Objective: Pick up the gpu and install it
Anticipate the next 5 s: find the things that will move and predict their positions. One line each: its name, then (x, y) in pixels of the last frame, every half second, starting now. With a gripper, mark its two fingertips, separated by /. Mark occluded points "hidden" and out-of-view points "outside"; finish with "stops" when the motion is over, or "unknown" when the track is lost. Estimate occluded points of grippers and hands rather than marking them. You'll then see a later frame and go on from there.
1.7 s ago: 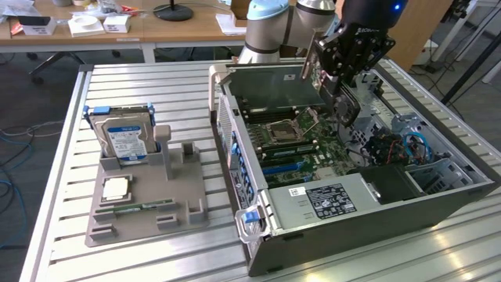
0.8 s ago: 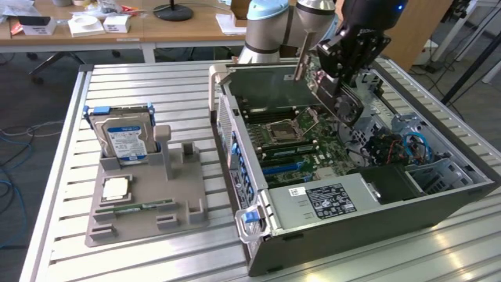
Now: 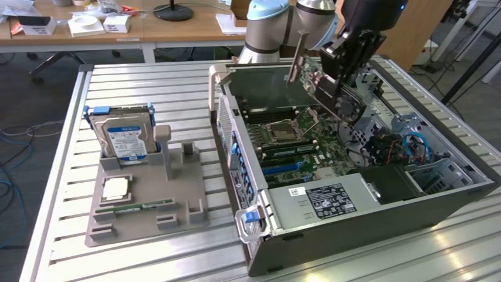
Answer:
graphics card with metal bracket: (326, 86) (326, 87) (325, 87) (324, 87) (323, 88) (322, 89) (321, 89) (320, 90) stops

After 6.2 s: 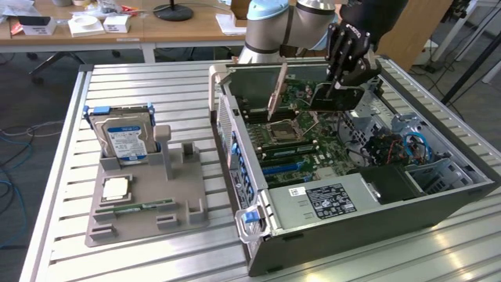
graphics card with metal bracket: (317, 95) (317, 95) (317, 96) (317, 96) (317, 97) (317, 98) (317, 99) (317, 99) (317, 100) (316, 102) (315, 105)

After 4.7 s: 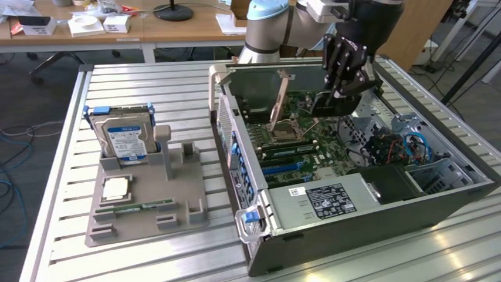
graphics card with metal bracket: (315, 103) (315, 106) (314, 107) (313, 109) (312, 113) (310, 116) (309, 119) (308, 121) (307, 124) (306, 126) (305, 129)
gripper: (326, 98)/(330, 104) (325, 101)/(329, 107) (325, 101)/(329, 107) (324, 103)/(328, 109) (323, 107)/(326, 113) (322, 110)/(325, 116) (321, 113)/(324, 119) (319, 116)/(323, 122) (318, 118)/(322, 124) (318, 120)/(321, 126) (317, 122)/(320, 128)

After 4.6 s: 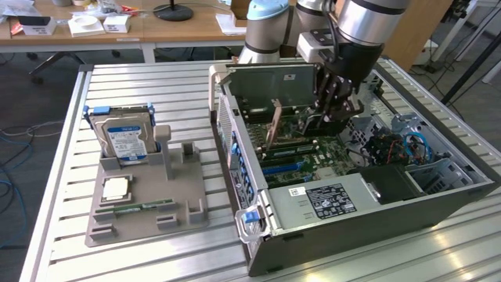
graphics card with metal bracket: (306, 127) (305, 130) (304, 132) (304, 133) (304, 134) (303, 135) (303, 136) stops
gripper: (317, 121)/(321, 126) (317, 123)/(320, 129) (316, 124)/(319, 130) (316, 125)/(319, 131) (315, 125)/(319, 131) (315, 127)/(318, 133) (314, 129)/(318, 135) stops

